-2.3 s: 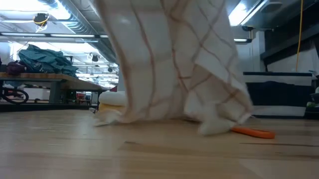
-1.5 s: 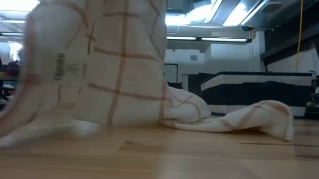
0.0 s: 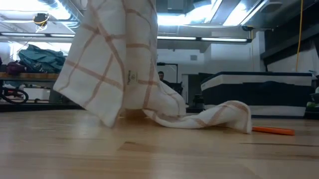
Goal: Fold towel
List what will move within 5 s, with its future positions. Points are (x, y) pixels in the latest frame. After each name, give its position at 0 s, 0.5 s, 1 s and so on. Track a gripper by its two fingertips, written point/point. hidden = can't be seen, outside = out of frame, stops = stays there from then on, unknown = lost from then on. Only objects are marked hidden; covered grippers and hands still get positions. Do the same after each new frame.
robot's left gripper: outside outside outside outside outside outside outside outside outside outside (116, 36)/(118, 31)

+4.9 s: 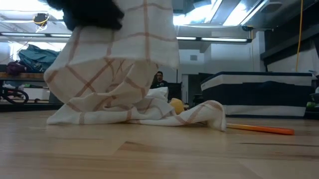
white checked towel: (126, 69) (132, 73) (130, 73) (130, 72) (130, 72) (129, 71) (129, 71) (129, 71) (130, 71) stops
robot's left gripper: (119, 26)/(120, 17) (117, 47)/(119, 46) (127, 4)/outside (119, 31)/(123, 12) (136, 55)/(146, 36) (107, 71)/(117, 58) (89, 63)/(99, 56) outside outside outside outside

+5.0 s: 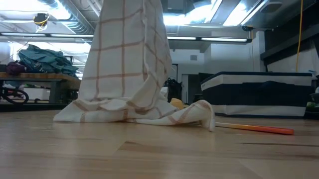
white checked towel: (132, 72) (130, 71) (130, 67) (108, 62) (119, 61) (130, 60) (138, 60) (137, 60) (139, 60) (146, 59) (134, 62)
robot's left gripper: outside outside outside outside outside outside outside (69, 67)/(76, 43) (111, 95)/(124, 86) (133, 77)/(143, 71) (129, 33)/(136, 28)

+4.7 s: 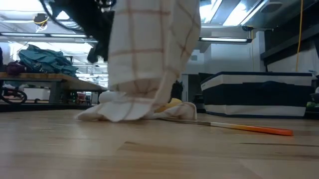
white checked towel: (149, 59) (125, 64) (116, 66) (116, 67) (116, 67) (116, 67) (116, 67) (115, 66) (112, 66) (109, 65) (112, 64)
robot's left gripper: (133, 64)/(143, 59) (123, 9)/(129, 1) outside outside outside outside outside outside outside (121, 2)/outside (121, 4)/outside

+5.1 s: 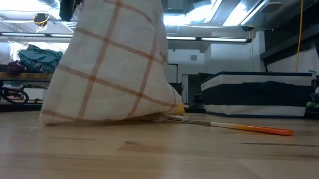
white checked towel: (113, 64) (100, 56) (97, 61) (106, 64) (127, 70) (129, 70) stops
robot's left gripper: outside outside outside (76, 10)/outside (59, 38)/(60, 29) (84, 17)/outside (103, 33)/(108, 17) (91, 47)/(97, 33) (88, 50)/(92, 45) (88, 40)/(89, 35) (89, 51)/(89, 50)

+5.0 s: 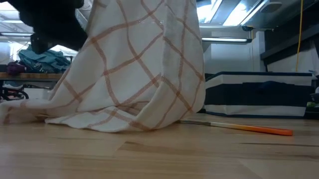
white checked towel: (131, 70) (129, 70) (128, 70) (127, 71) (127, 71) (126, 71) (115, 60) (145, 52) (163, 46) (157, 47) (157, 51)
robot's left gripper: (89, 51)/(89, 50) (71, 63)/(71, 63) (68, 66)/(68, 65) (66, 79)/(69, 77) (50, 102)/(50, 102) (45, 92)/(45, 92) outside outside outside outside outside

